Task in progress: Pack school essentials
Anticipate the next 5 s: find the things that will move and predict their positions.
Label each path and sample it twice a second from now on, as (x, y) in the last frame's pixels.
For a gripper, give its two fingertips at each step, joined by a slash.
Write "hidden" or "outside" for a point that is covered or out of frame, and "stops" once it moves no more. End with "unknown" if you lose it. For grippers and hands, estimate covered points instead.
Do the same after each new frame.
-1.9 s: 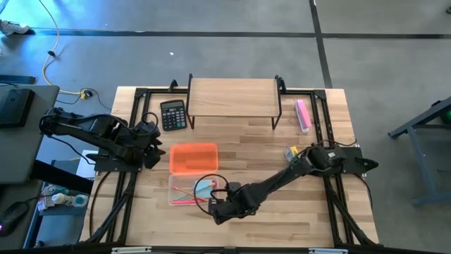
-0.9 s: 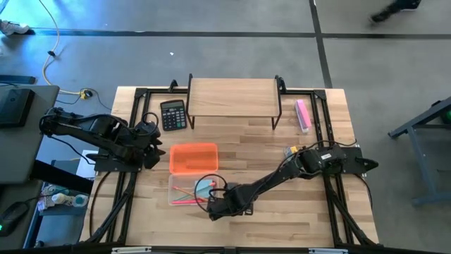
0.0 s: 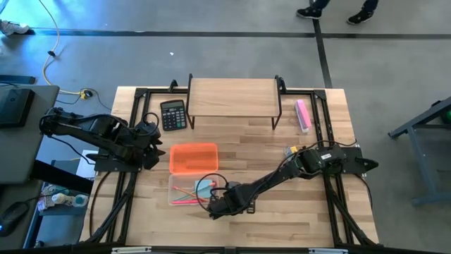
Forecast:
robot's right gripper: (227, 209)/(233, 210) (227, 214)/(233, 215) (231, 212)/(237, 213) (231, 213)/(236, 213) (232, 213)/(234, 213) (226, 213)/(228, 213) (217, 209)/(219, 208) (214, 217)/(220, 209) (214, 217)/(218, 207) (217, 220)/(220, 211) (221, 217)/(222, 211)

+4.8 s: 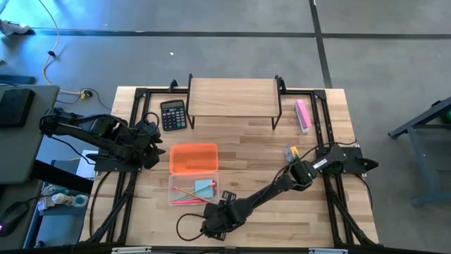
robot's right gripper: (220, 218)/(223, 210) (221, 217)/(221, 215) (219, 218)/(219, 215) (212, 223)/(213, 221) (199, 195)/(200, 193) (198, 192)/(203, 185) (202, 181)/(207, 176) (222, 167)/(227, 163) (229, 161)/(233, 156) (253, 147)/(257, 143) (279, 142)/(287, 138)

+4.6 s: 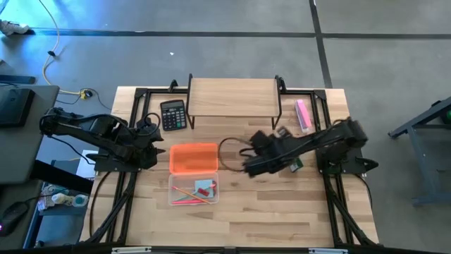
yellow crayon box: (293, 158) (293, 158) (293, 158) (292, 159) (291, 161) (285, 162) (264, 167) (256, 154) (248, 141) (238, 133) (230, 133)
robot's left gripper: (163, 141)/(165, 151) (163, 142)/(165, 151) (162, 139)/(166, 148) (162, 139)/(166, 148) (162, 140)/(166, 148) (162, 140)/(166, 148) (161, 146)/(166, 152) (179, 142)/(182, 147) (191, 149)/(194, 154) (198, 151)/(201, 154) (208, 144)/(211, 141)
robot's right gripper: (260, 145)/(264, 141) (283, 144)/(293, 139) (290, 156)/(302, 151) (292, 160)/(304, 155) (290, 164)/(300, 162) (291, 165)/(295, 163) (266, 170)/(269, 169) (245, 162)/(246, 162) (238, 146)/(239, 144) (242, 141)/(243, 137) (237, 136)/(238, 132)

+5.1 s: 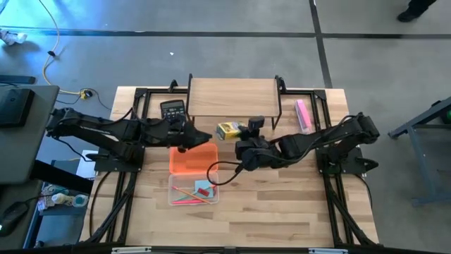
yellow crayon box: (230, 131) (231, 123) (231, 119) (230, 118) (230, 118) (231, 115) (231, 113) (228, 126) (225, 139) (208, 162) (196, 177)
robot's left gripper: (209, 141)/(212, 137) (220, 130)/(221, 125) (224, 125)/(225, 119) (225, 121)/(226, 117) (225, 120)/(225, 117) (224, 117)/(225, 115) (224, 112)/(225, 110) (225, 118)/(225, 117) (220, 139)/(221, 139) (202, 160)/(202, 160) (189, 178)/(189, 178)
robot's right gripper: (238, 132)/(239, 128) (238, 123)/(238, 119) (238, 119)/(238, 116) (238, 118)/(238, 114) (237, 119)/(237, 115) (236, 121)/(238, 113) (239, 123)/(243, 115) (241, 105)/(250, 97) (247, 86)/(258, 77) (245, 82)/(255, 73) (241, 84)/(251, 75)

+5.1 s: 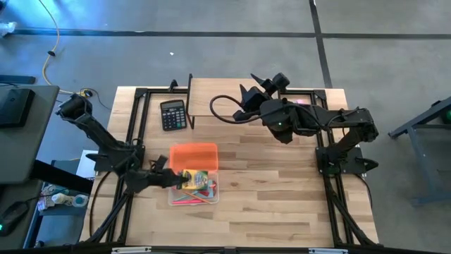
robot's left gripper: (188, 180)/(189, 180) (189, 184)/(190, 184) (191, 185)/(193, 184) (191, 185)/(194, 184) (190, 188)/(193, 187) (185, 186)/(188, 186) (177, 180)/(180, 180) (173, 182)/(177, 183) (165, 195)/(168, 196) (159, 207)/(163, 208) (161, 209)/(166, 210)
robot's right gripper: (241, 84)/(251, 75) (241, 85)/(251, 76) (241, 85)/(251, 76) (241, 85)/(251, 76) (243, 88)/(253, 79) (244, 89)/(253, 80) (244, 89)/(253, 80) (228, 114)/(235, 105) (218, 136)/(224, 127) (222, 135)/(227, 127) (217, 143)/(222, 135)

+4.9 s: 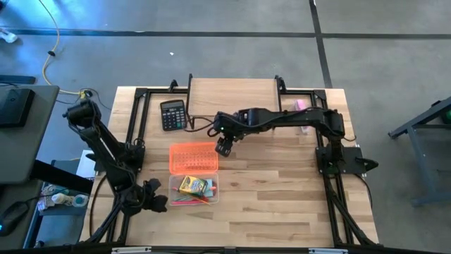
clear pencil case with orange lid: (194, 174) (194, 174) (195, 173) (195, 173) (197, 171) (197, 172) (197, 178) (197, 178) (198, 177) (200, 176) (203, 174)
robot's left gripper: (161, 210)/(166, 211) (163, 207)/(168, 208) (165, 205)/(170, 206) (164, 202)/(169, 203) (166, 201)/(171, 201) (166, 201)/(171, 201) (167, 202)/(172, 203) (165, 218)/(170, 219) (176, 213)/(181, 215) (180, 207)/(185, 208) (181, 206)/(186, 207)
robot's right gripper: (219, 142)/(224, 134) (212, 141)/(217, 135) (212, 143)/(217, 138) (212, 142)/(217, 138) (211, 146)/(216, 142) (209, 147)/(214, 143) (210, 149)/(214, 145) (212, 147)/(217, 143) (212, 144)/(217, 140) (212, 148)/(217, 143) (212, 149)/(217, 145)

